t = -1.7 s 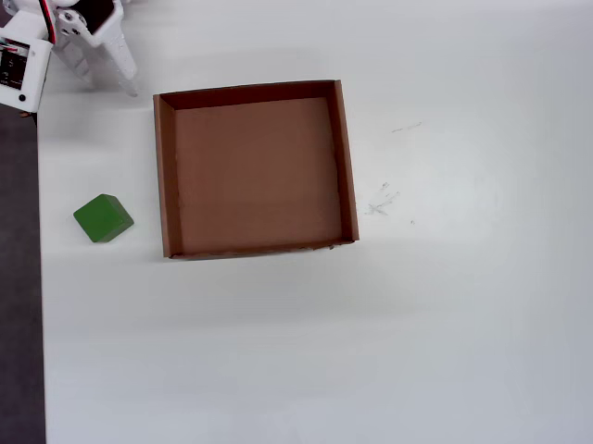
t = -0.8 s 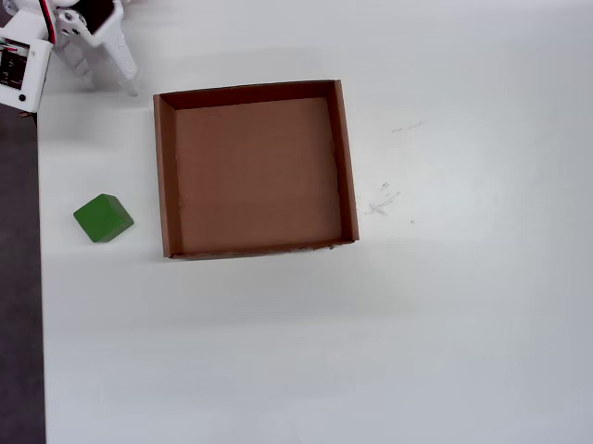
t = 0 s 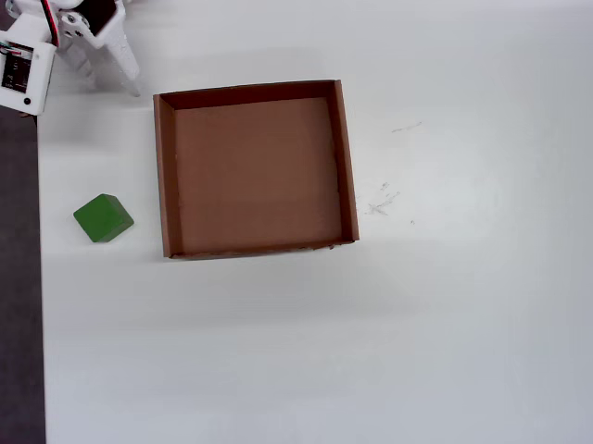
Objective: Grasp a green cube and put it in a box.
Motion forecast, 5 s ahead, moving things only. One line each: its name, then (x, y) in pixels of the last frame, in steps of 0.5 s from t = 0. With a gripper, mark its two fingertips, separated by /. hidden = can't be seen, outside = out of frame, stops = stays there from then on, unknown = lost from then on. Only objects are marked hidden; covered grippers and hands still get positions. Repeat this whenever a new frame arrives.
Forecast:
green cube: (103, 218) (103, 218) (103, 218) (103, 218) (103, 218) (103, 218) (105, 218) (101, 221) (91, 211) (99, 167) (141, 127)
gripper: (96, 88)/(112, 98) (51, 154)/(74, 160) (44, 208)/(81, 212) (61, 239)/(99, 236) (91, 244)/(126, 236) (104, 245)/(137, 235) (108, 257)/(134, 248) (107, 258)/(119, 254) (101, 251)/(111, 248) (111, 197)/(122, 193) (192, 175)/(200, 169)

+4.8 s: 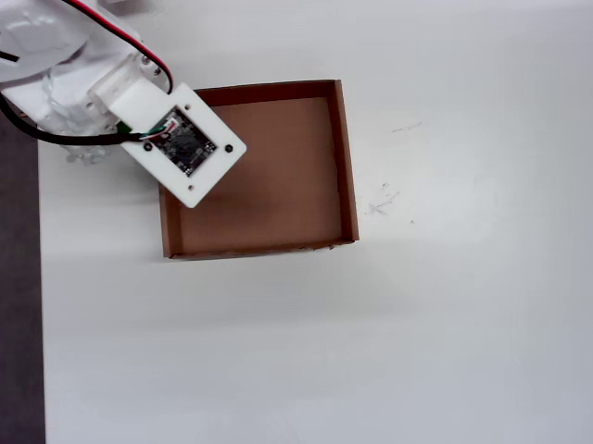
green cube: (128, 125) (160, 131) (192, 138) (211, 144) stops
gripper: (164, 175)/(174, 169) (212, 176)/(219, 170) (214, 164)/(220, 158) (225, 170)/(231, 164) (233, 177)/(239, 171) (234, 178)/(240, 171) (206, 170)/(226, 155) (78, 108)/(105, 109) (78, 77)/(97, 87) (90, 78)/(107, 90) (90, 78)/(107, 90)

